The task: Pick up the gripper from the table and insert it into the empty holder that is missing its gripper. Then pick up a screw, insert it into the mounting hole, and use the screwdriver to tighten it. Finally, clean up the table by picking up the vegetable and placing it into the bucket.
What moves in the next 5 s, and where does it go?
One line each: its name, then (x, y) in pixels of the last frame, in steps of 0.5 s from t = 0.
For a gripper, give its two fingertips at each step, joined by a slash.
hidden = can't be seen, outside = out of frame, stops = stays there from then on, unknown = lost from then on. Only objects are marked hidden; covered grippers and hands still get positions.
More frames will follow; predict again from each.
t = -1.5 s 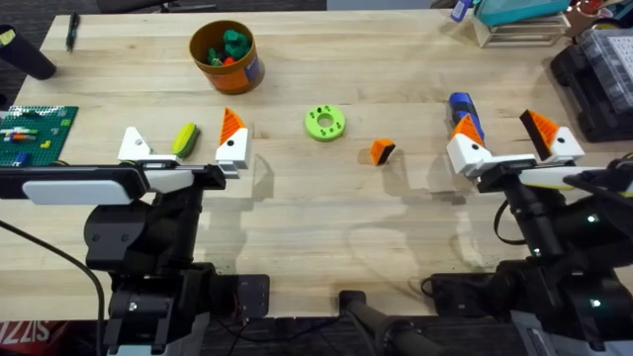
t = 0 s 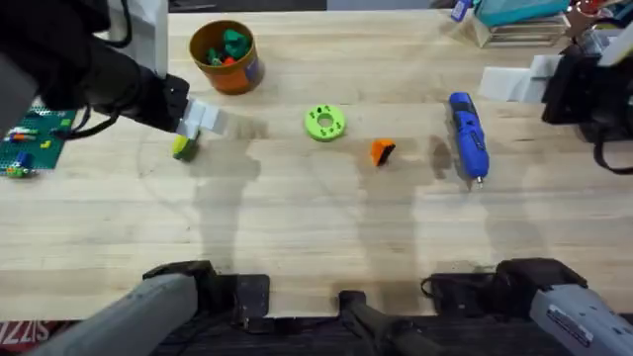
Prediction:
left gripper: (178, 99)/(226, 129) (178, 108)/(221, 139) (178, 117)/(217, 150) (178, 123)/(215, 158) (180, 121)/(220, 157) (183, 104)/(235, 140) (186, 95)/(246, 144) (204, 110)/(274, 158) (214, 110)/(291, 155) (209, 104)/(297, 143) (205, 114)/(294, 143)

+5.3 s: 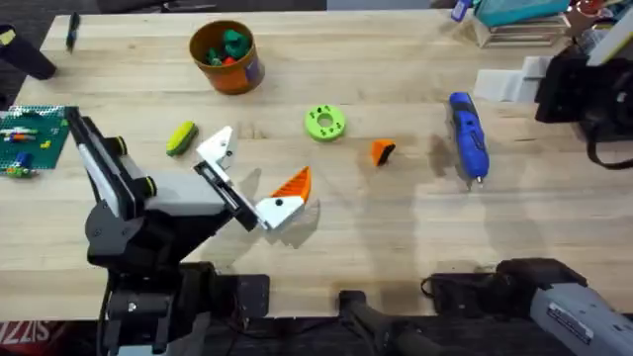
left gripper: (230, 127)/(309, 166) (243, 133)/(316, 180) stops
right gripper: (475, 92)/(501, 100) (475, 92)/(501, 100) (447, 104)/(476, 108) (414, 120)/(445, 121) (369, 153)/(403, 145) (358, 157)/(396, 148) (366, 151)/(407, 143) (374, 146)/(418, 139) (368, 140)/(421, 143) (362, 137)/(410, 158) (360, 129)/(406, 154)

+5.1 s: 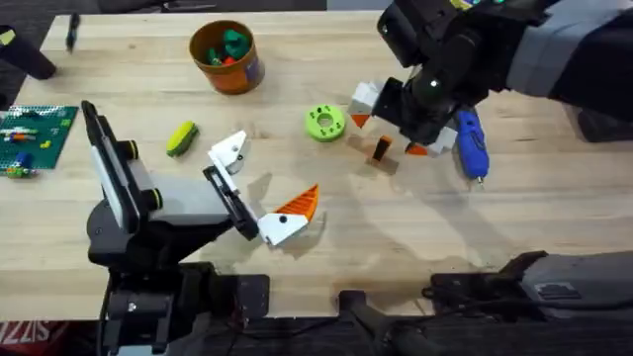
orange gripper finger with black pad: (381, 149) (379, 150) (378, 150) (376, 150) (377, 121) (364, 109) (328, 120) (295, 154) (277, 160) (270, 157) (267, 155)
right gripper: (360, 128)/(405, 152) (366, 134)/(397, 152) (372, 141)/(389, 152) (375, 144)/(383, 151) (379, 117)/(385, 125) (368, 105)/(374, 114) (336, 116)/(342, 124) (305, 146)/(311, 154) (287, 150)/(293, 159) (278, 145)/(285, 155) (275, 143)/(282, 153)

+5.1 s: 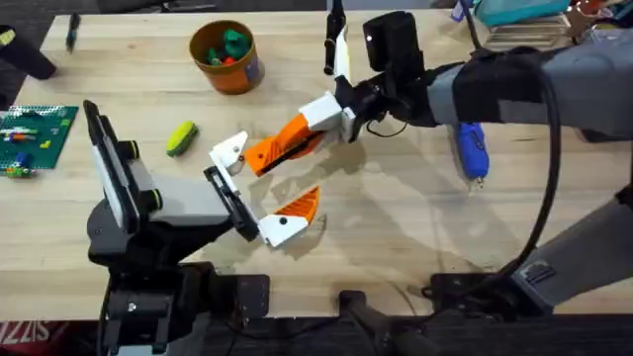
orange gripper finger with black pad: (266, 155) (265, 155) (264, 156) (262, 153) (260, 150) stops
left gripper: (246, 132)/(318, 186) (246, 133)/(319, 187) (246, 133)/(319, 187) (245, 132)/(319, 186) (244, 131)/(318, 184) (244, 131)/(317, 183) (244, 132)/(317, 182) (256, 135)/(317, 183) (270, 139)/(318, 184) (285, 142)/(318, 186) (285, 142)/(318, 186)
right gripper: (275, 142)/(282, 152) (274, 142)/(281, 152) (273, 143)/(280, 153) (271, 140)/(278, 151) (268, 136)/(275, 148) (260, 137)/(268, 149) (252, 139)/(260, 151) (262, 124)/(270, 141) (276, 106)/(285, 129) (290, 87)/(300, 117) (329, 72)/(344, 95)

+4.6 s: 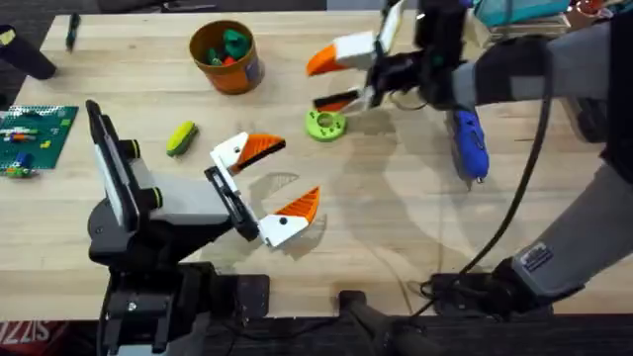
right gripper: (308, 73)/(314, 104) (334, 72)/(352, 93) (356, 75)/(387, 84) (358, 100)/(400, 91) (345, 118)/(380, 120) (307, 107)/(341, 117) (305, 109)/(339, 118) (303, 109)/(337, 119) stops

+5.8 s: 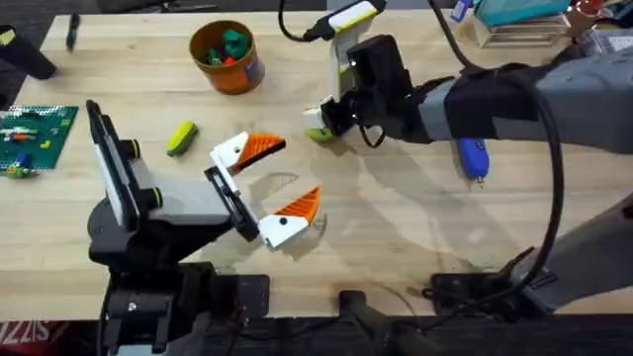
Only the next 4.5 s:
right gripper: (304, 111)/(332, 118) (313, 108)/(324, 112) (315, 106)/(322, 110) (316, 105)/(323, 109) (308, 80)/(315, 84) (286, 69)/(294, 72) (248, 98)/(256, 98) (231, 113)/(239, 113) (221, 123)/(228, 123) (211, 133)/(218, 133)

